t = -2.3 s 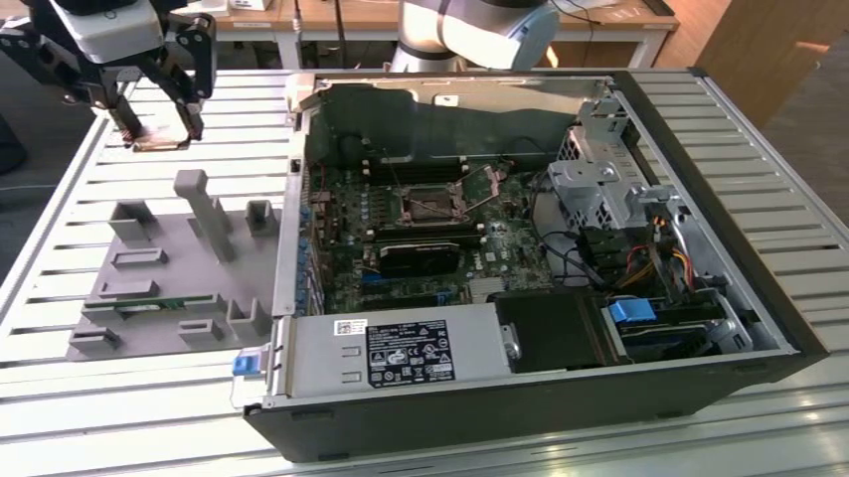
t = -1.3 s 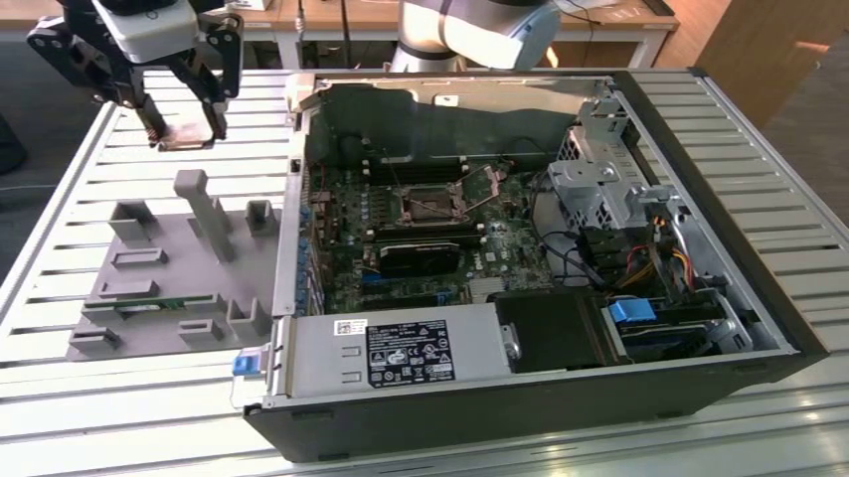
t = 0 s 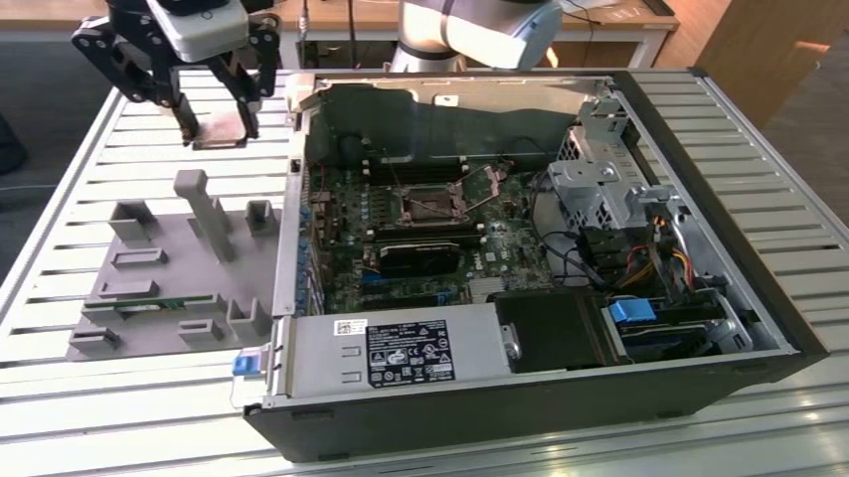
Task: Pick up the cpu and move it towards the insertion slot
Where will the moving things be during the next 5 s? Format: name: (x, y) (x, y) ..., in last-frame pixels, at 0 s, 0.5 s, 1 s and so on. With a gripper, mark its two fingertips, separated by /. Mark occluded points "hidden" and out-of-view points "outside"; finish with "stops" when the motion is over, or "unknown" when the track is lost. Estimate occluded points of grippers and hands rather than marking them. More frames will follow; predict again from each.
square silver CPU chip: (219, 130) (233, 129) (246, 129) (260, 128) (274, 128) (288, 128) (302, 127) (317, 127) (334, 127) (351, 126) (368, 126)
gripper: (253, 135)/(202, 138) (266, 135)/(216, 137) (279, 134)/(229, 137) (293, 134)/(243, 136) (306, 133)/(256, 136) (319, 133)/(269, 135) (331, 132)/(282, 135) (345, 132)/(296, 134) (359, 131)/(311, 134) (376, 131)/(328, 133) (394, 130)/(347, 132)

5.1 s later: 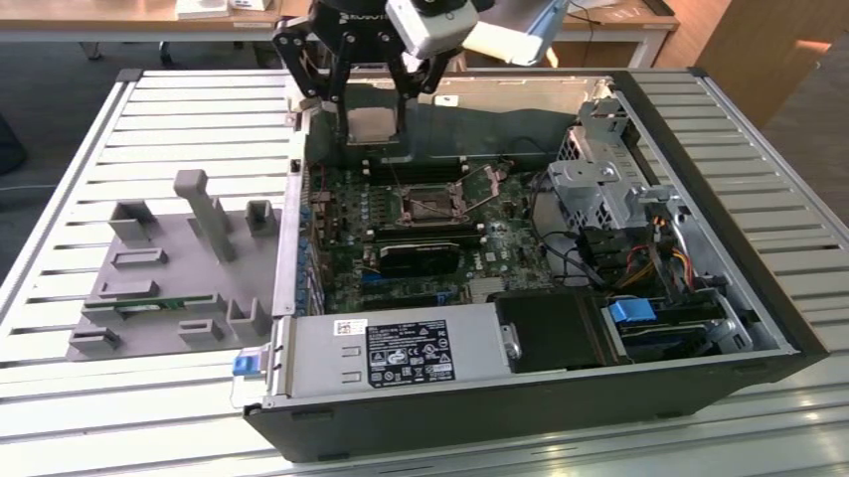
square silver CPU chip: (371, 126) (390, 125) (407, 124) (421, 124) (433, 122) (444, 119) (451, 116) (450, 110) (449, 104) (449, 98) (447, 92)
gripper: (397, 130)/(350, 132) (417, 129)/(370, 132) (431, 129)/(385, 131) (444, 129)/(398, 131) (458, 128)/(413, 130) (470, 125)/(425, 127) (475, 120)/(432, 122) (475, 115)/(433, 116) (473, 109)/(431, 111) (471, 104)/(429, 106) (468, 100)/(428, 101)

